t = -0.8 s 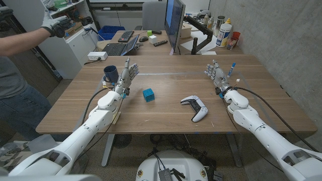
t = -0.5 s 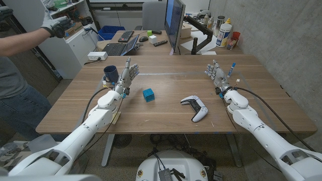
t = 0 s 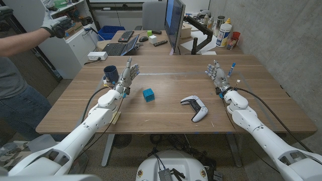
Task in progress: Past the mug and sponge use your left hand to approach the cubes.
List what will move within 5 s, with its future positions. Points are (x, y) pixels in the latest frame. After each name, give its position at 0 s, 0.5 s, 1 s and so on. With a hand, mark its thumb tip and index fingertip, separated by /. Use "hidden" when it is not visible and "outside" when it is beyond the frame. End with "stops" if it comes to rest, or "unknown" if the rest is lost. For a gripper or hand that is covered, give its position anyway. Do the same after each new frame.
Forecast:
left robot hand: (131, 57)/(138, 64) (131, 57)/(138, 64) (130, 57)/(136, 63) (127, 58)/(134, 63) (126, 58)/(132, 63) (125, 59)/(130, 64) (126, 60)/(129, 64) (130, 62)/(130, 63) (134, 63)/(132, 62) (139, 65)/(133, 61) (141, 67)/(135, 62)
gloved human hand on the left: (8, 7)/(13, 10) (6, 6)/(11, 10) (3, 6)/(7, 9) (0, 5)/(3, 9) outside outside outside outside outside outside outside

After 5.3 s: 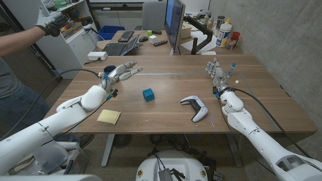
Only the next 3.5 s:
left robot hand: (142, 69)/(136, 62) (145, 71)/(140, 63) (147, 73)/(142, 63) (150, 75)/(145, 65) (153, 77)/(148, 66) (155, 79)/(151, 68) (157, 82)/(153, 71) (158, 84)/(154, 73)
gloved human hand on the right: (40, 7)/(61, 13) (40, 7)/(61, 13) (40, 7)/(61, 13) (39, 7)/(60, 13) (39, 7)/(60, 13) (38, 7)/(59, 13) (34, 5)/(56, 11) (31, 5)/(54, 11)

